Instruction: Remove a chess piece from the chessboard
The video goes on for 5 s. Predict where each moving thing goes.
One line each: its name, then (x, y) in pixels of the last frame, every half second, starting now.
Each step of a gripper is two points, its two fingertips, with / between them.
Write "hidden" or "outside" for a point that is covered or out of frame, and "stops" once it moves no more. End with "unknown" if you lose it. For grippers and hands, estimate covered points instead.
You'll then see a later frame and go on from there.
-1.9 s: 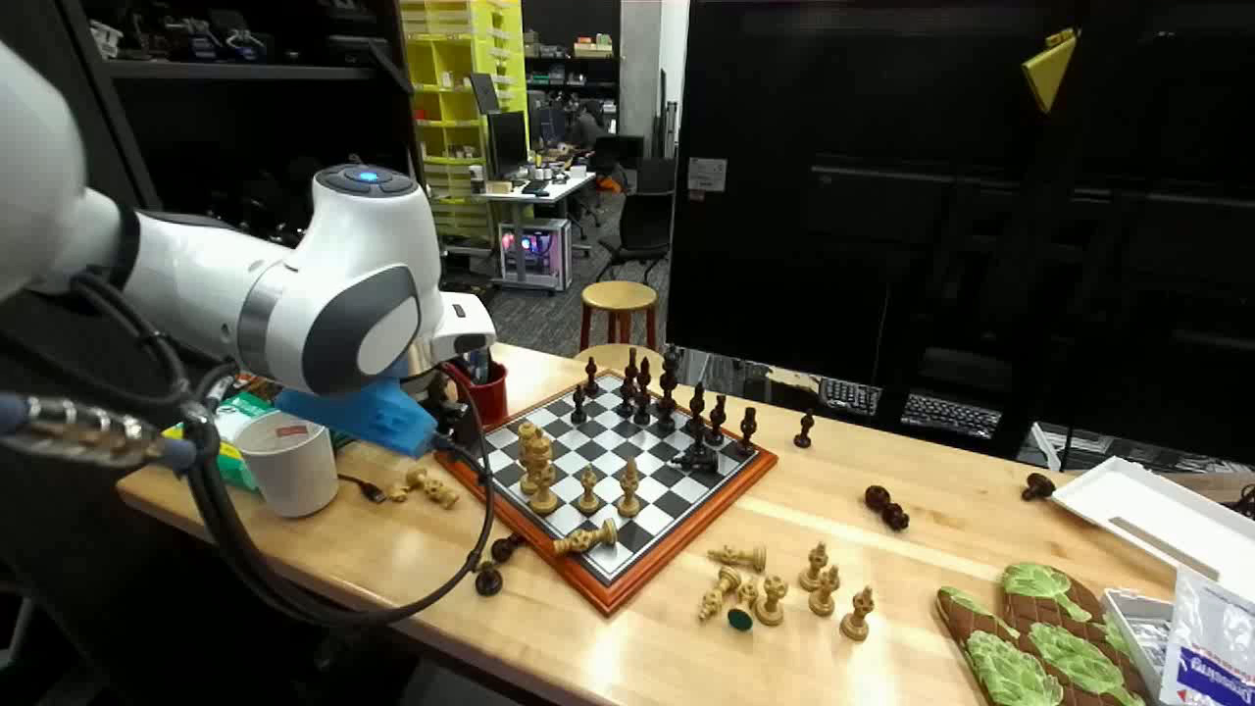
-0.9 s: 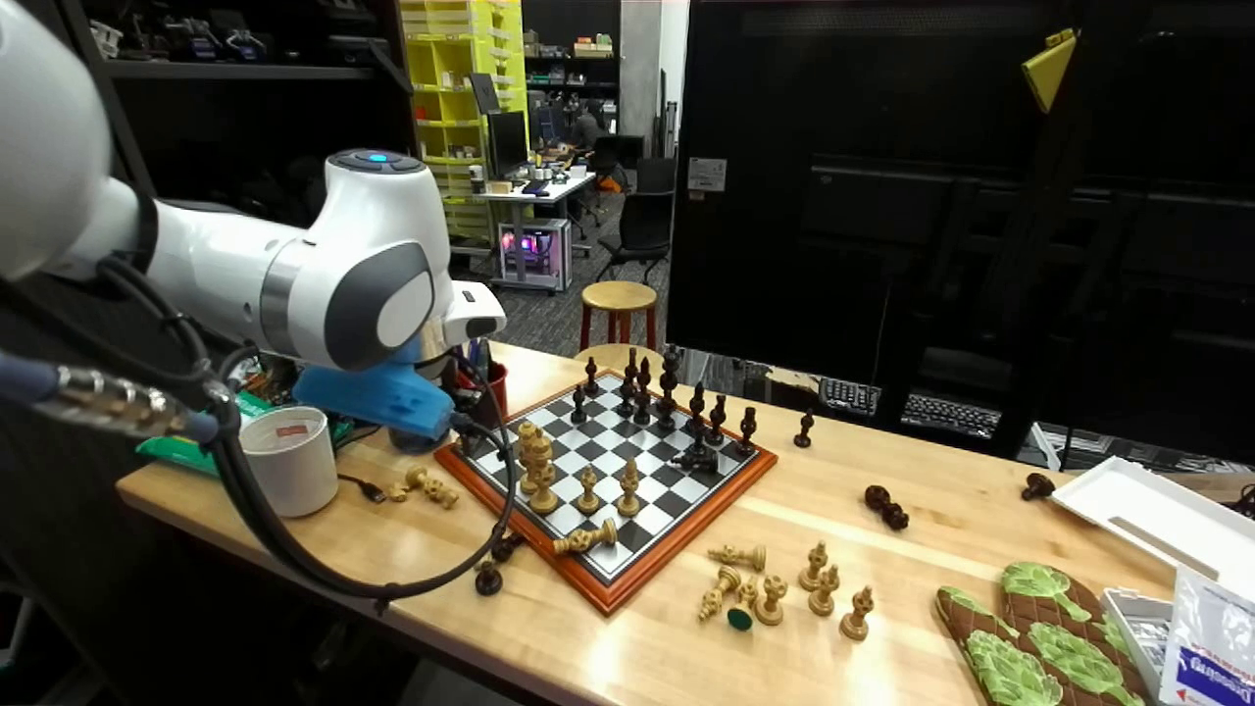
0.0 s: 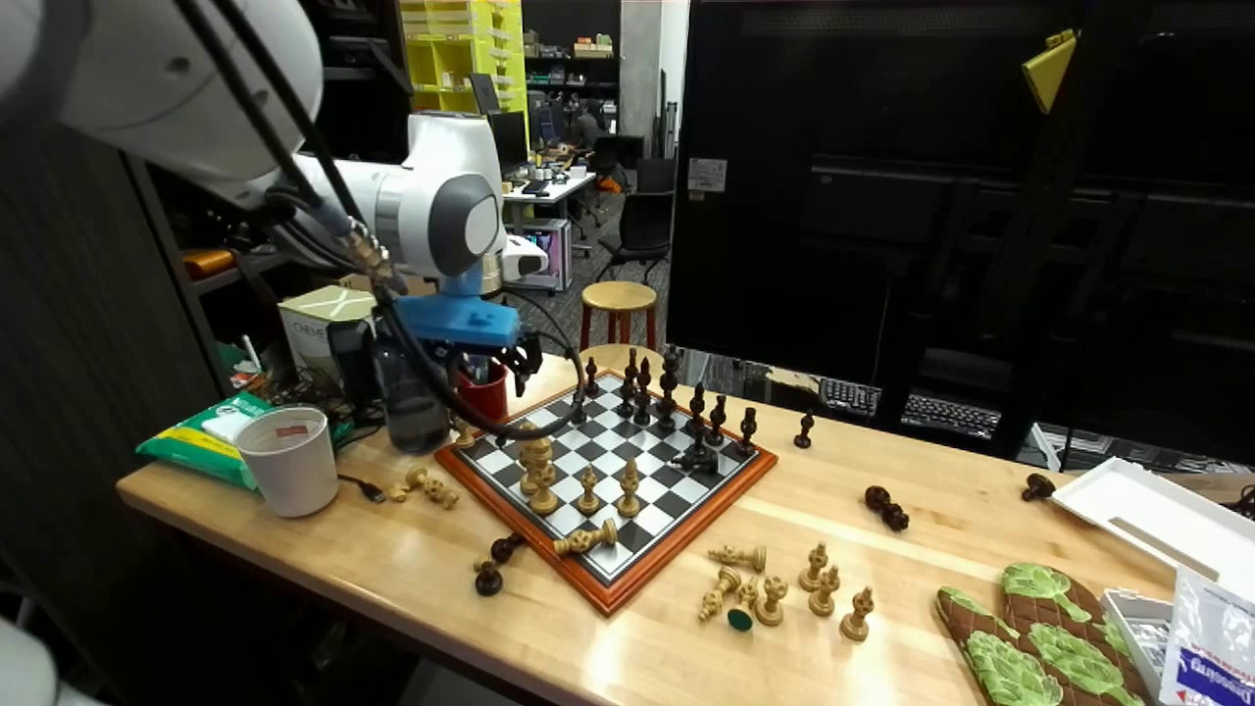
gripper: (520, 395)/(459, 387) (560, 378)/(502, 375) (610, 362)/(552, 357) (639, 348)/(578, 342) (650, 357)/(589, 348) (688, 397)/(634, 377) (683, 407)/(635, 383) (686, 413)/(641, 385) (691, 441)/(658, 404) (689, 460)/(666, 421) (690, 472)/(668, 434)

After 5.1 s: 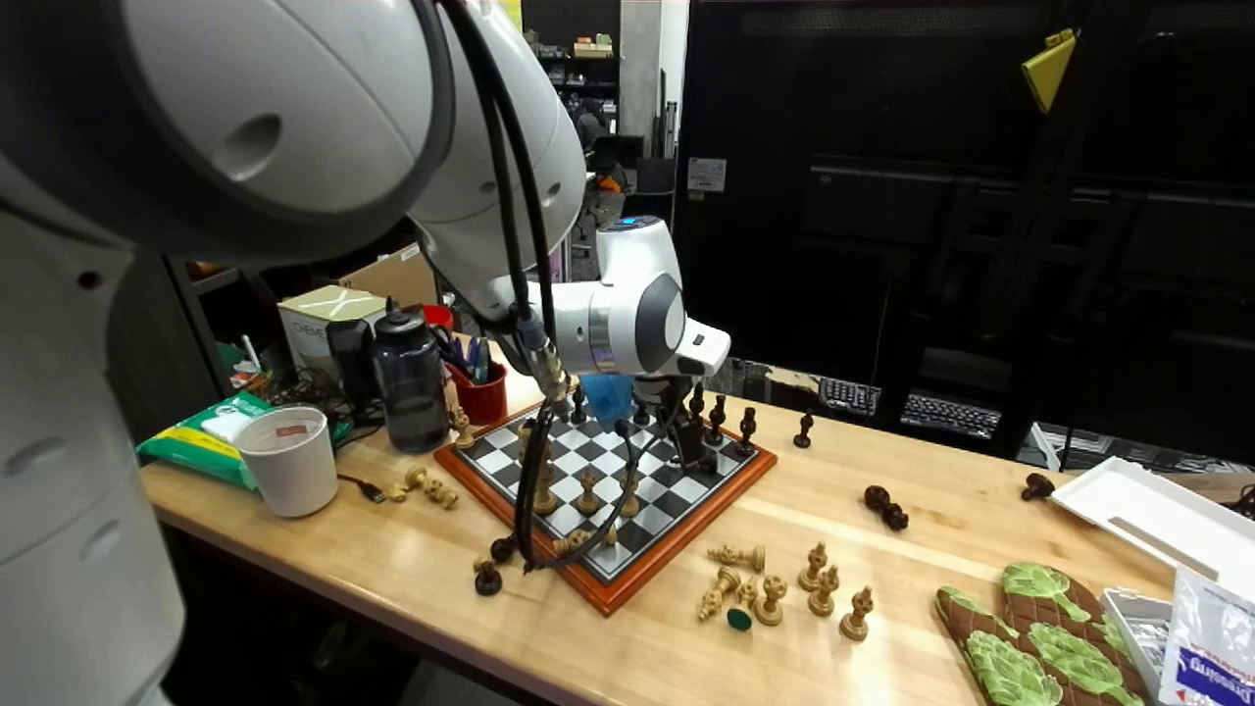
black chess piece: (694, 463) (694, 463) (694, 463) (694, 463) (694, 463) (693, 461) (683, 455) (672, 448) (662, 439) (654, 423) (651, 429)
gripper: (691, 472)/(668, 435) (695, 476)/(671, 439) (697, 483)/(673, 446) (704, 483)/(680, 447) (705, 487)/(680, 452) (700, 479)/(687, 460) (697, 473)/(690, 464) (682, 475)/(676, 466) (662, 456)/(657, 446) (643, 436)/(638, 424) (632, 429)/(629, 415)

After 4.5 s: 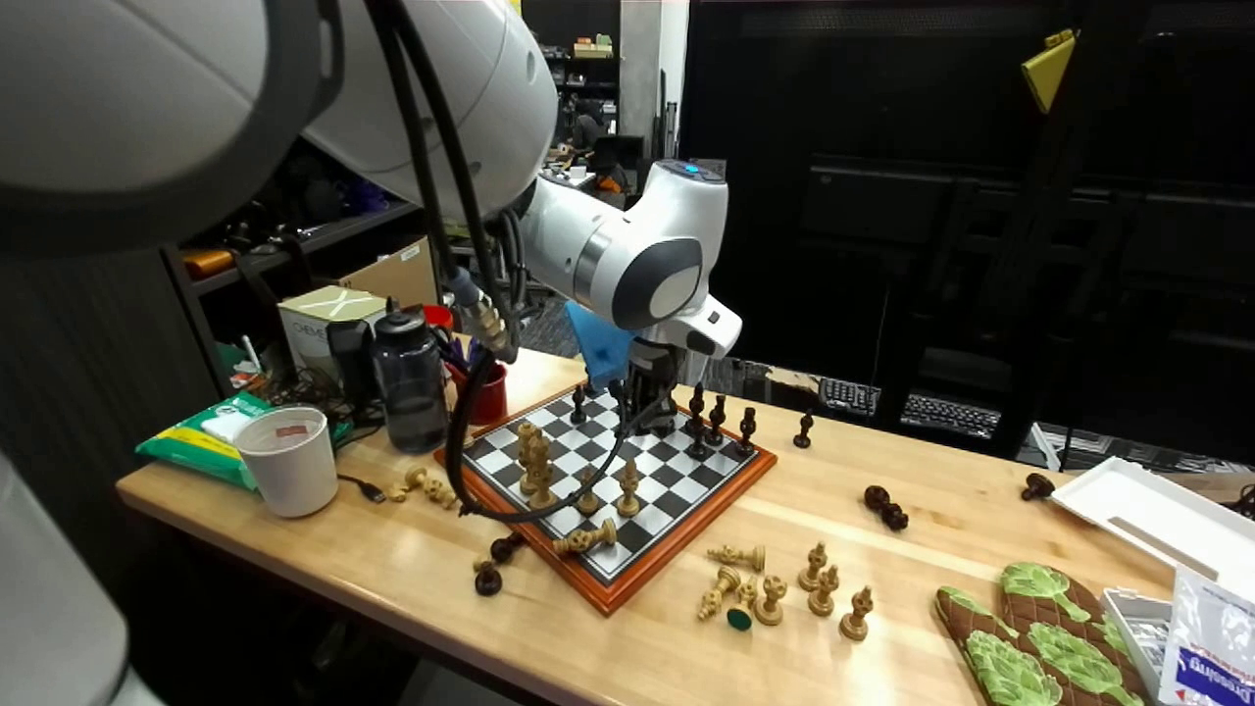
black chess piece: (653, 422) (651, 429) (648, 436) (641, 442) (639, 443) (643, 444) (649, 444) (655, 445) (653, 451) (653, 461) (659, 464)
gripper: (642, 435)/(637, 423) (632, 430)/(629, 415) (631, 438)/(631, 422) (631, 453)/(633, 437) (631, 459)/(633, 443) (633, 464)/(636, 448) (640, 462)/(642, 447) (647, 456)/(650, 441) (647, 464)/(651, 449) (644, 471)/(647, 456) (644, 479)/(653, 447)

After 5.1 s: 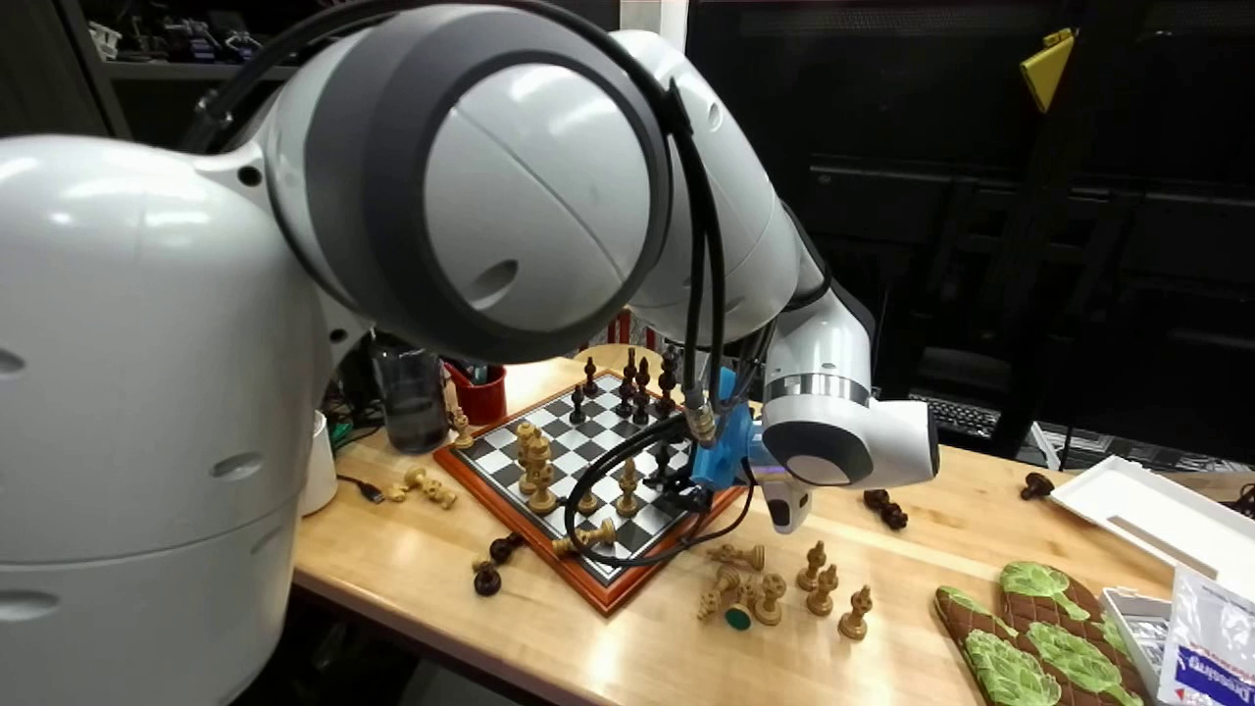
gripper: (645, 483)/(655, 443) (651, 481)/(661, 425) (655, 467)/(651, 411) (666, 454)/(648, 407) (675, 445)/(639, 412) (662, 435)/(617, 409) (659, 437)/(614, 411) (670, 443)/(625, 417) (684, 450)/(639, 424) (692, 461)/(650, 434) (680, 464)/(661, 451)

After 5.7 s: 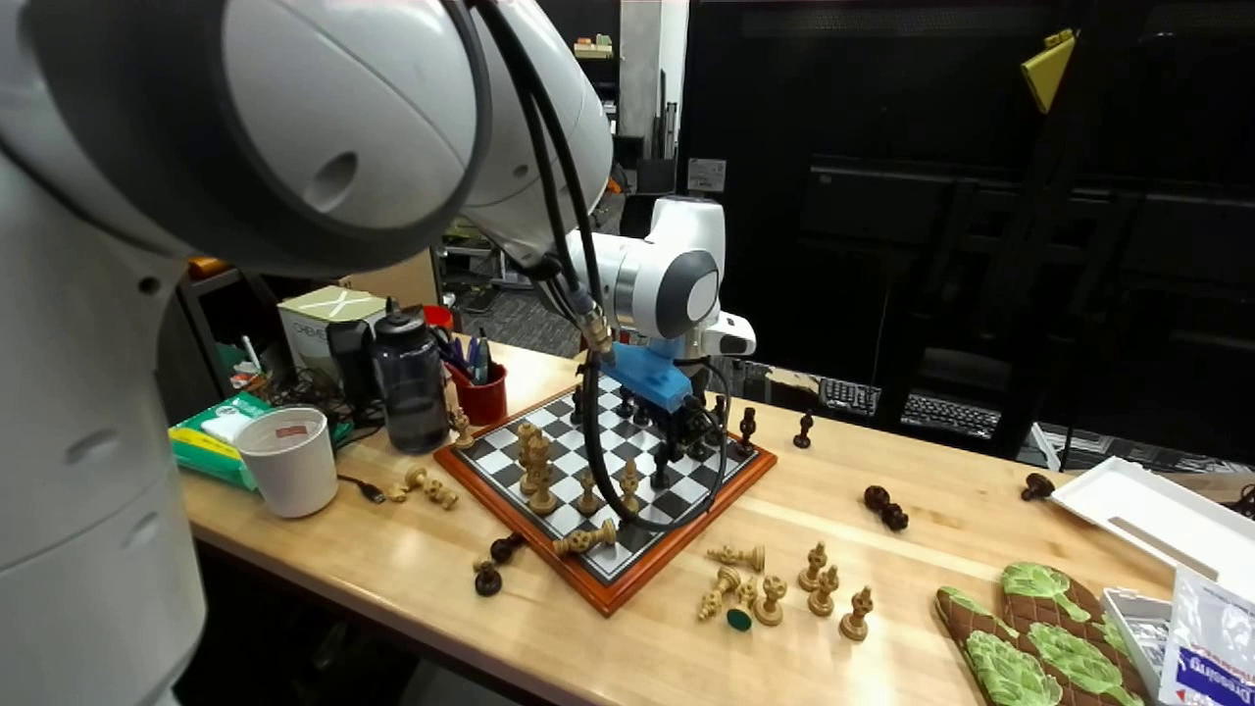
black chess piece: (661, 465) (661, 465) (661, 465) (660, 465) (659, 466) (658, 466) (655, 457) (657, 440) (662, 430) (668, 426) (674, 422)
gripper: (676, 460)/(674, 459) (687, 467)/(661, 451) (689, 468)/(647, 437) (686, 468)/(645, 437) (680, 475)/(644, 447) (664, 470)/(651, 460) (660, 462)/(649, 455) (663, 444)/(651, 437) (668, 435)/(656, 428) (676, 428)/(664, 421) (681, 429)/(669, 422)

